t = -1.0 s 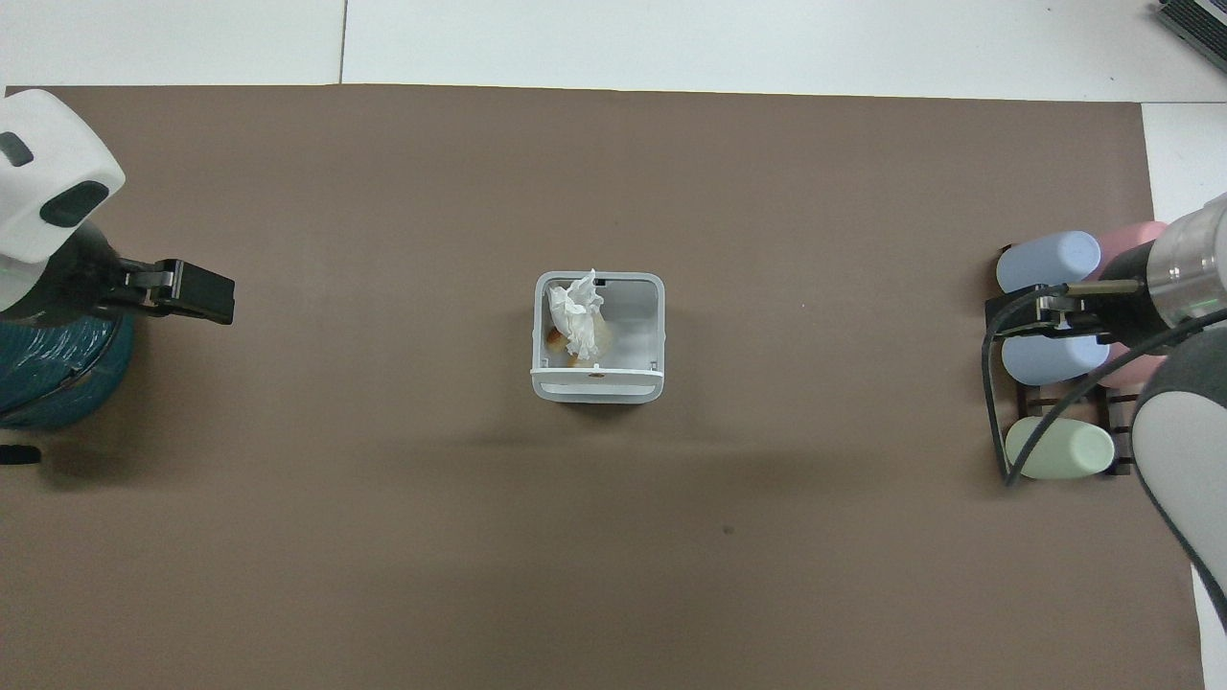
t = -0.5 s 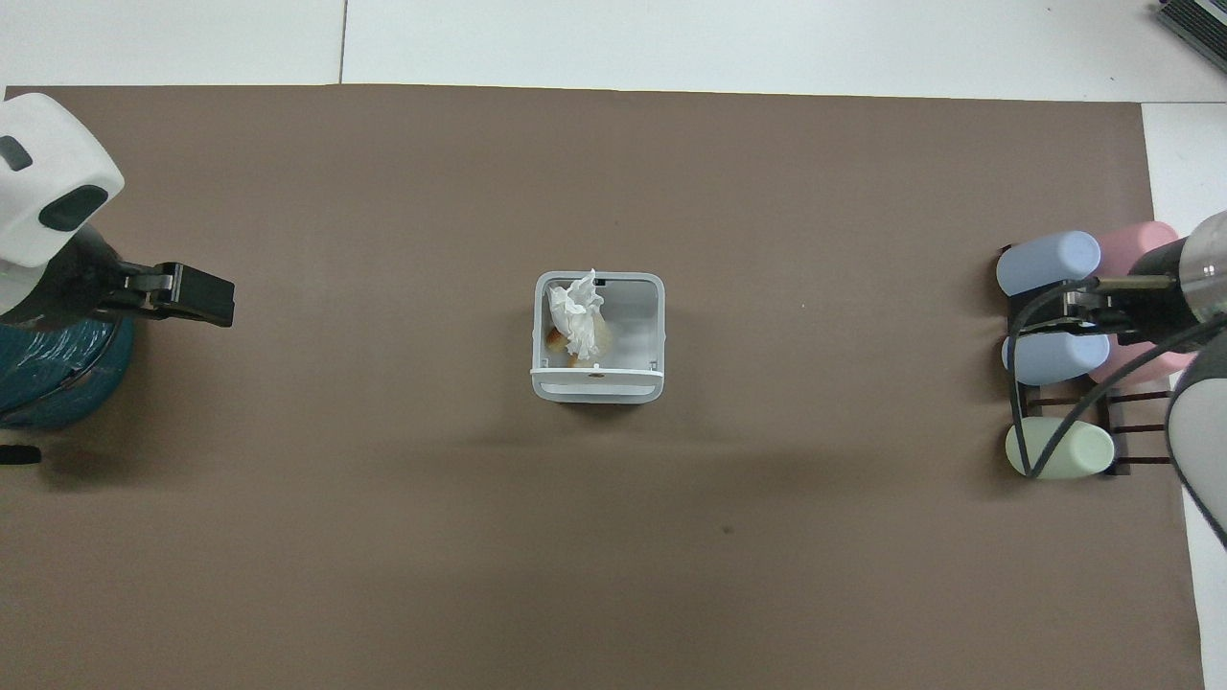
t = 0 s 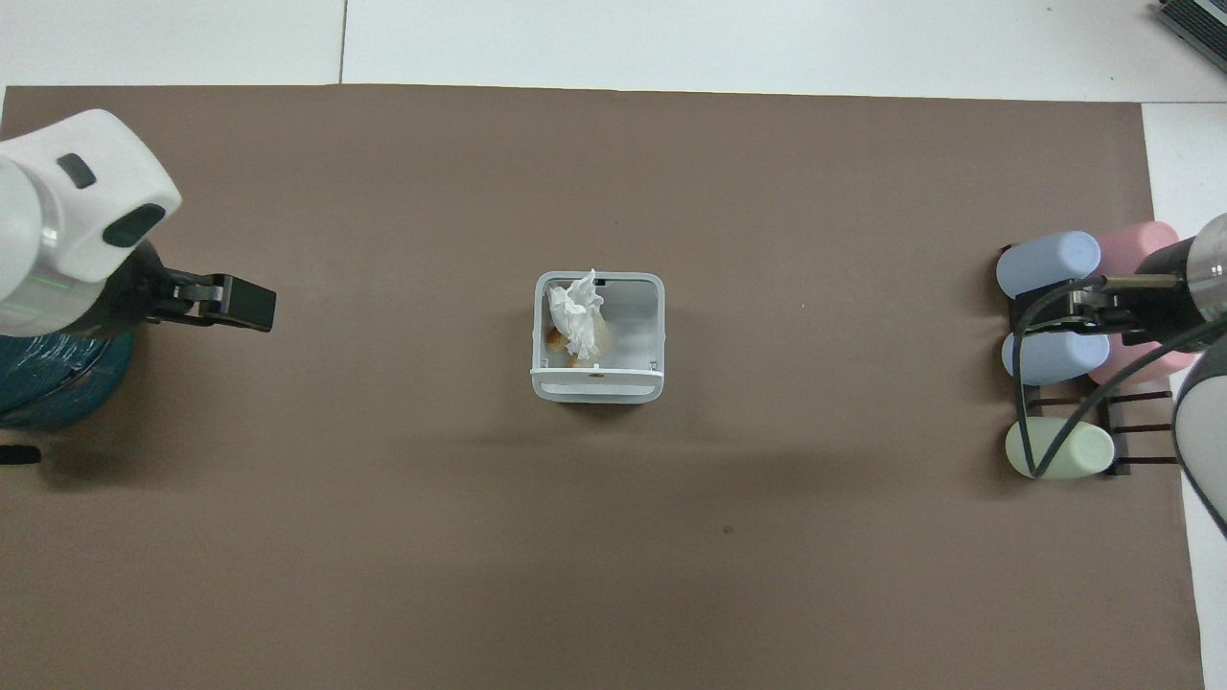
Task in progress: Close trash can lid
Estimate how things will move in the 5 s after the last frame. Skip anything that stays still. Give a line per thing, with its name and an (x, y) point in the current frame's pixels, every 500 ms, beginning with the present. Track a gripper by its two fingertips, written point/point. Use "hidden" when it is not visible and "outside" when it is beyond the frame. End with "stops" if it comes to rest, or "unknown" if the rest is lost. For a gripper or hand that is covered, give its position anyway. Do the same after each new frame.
white trash can lid: (598, 380) (598, 380) (598, 380) (598, 378) (598, 352) (598, 340) stops
robot's left gripper: (253, 310)/(145, 303) (424, 404)/(383, 406) (527, 436)/(516, 436) (586, 397)/(584, 397) (592, 326)/(590, 326) (589, 286)/(587, 286) (602, 273)/(600, 273) (602, 273)/(601, 274) (602, 274)/(601, 274) (549, 269)/(549, 269) (285, 247)/(282, 247)

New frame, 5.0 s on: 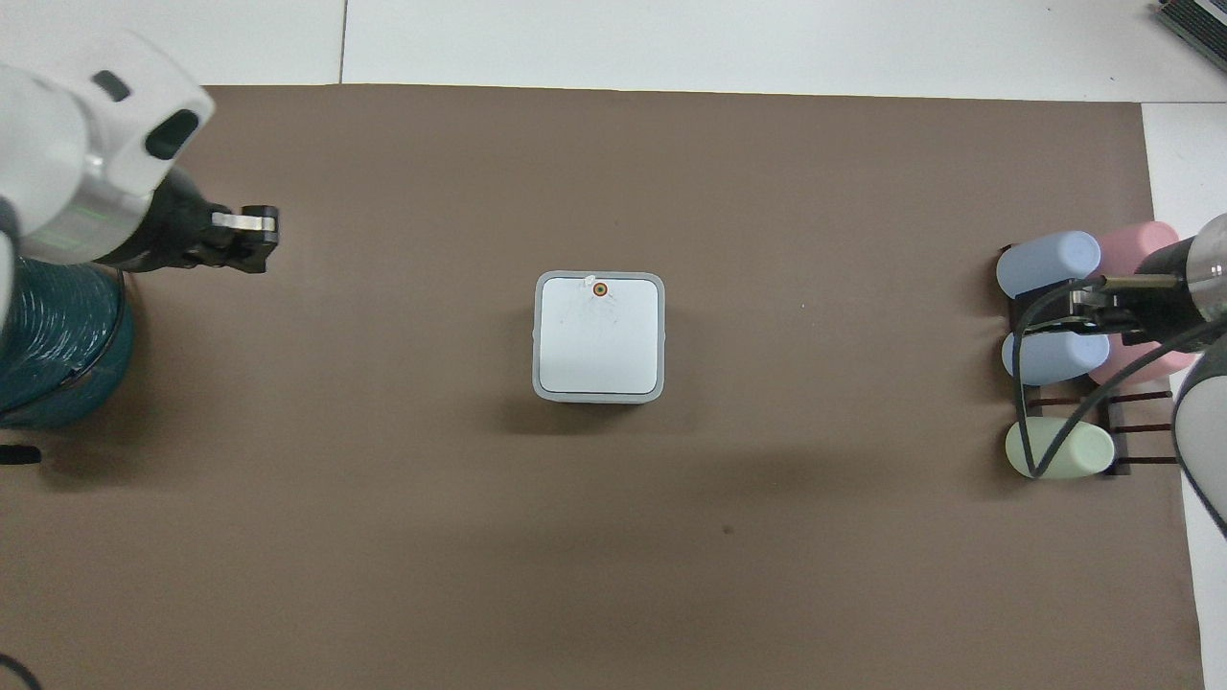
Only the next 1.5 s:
robot's left gripper: (258, 251)/(254, 251) (159, 293)/(84, 299) (161, 295)/(51, 288) (151, 287)/(42, 278)

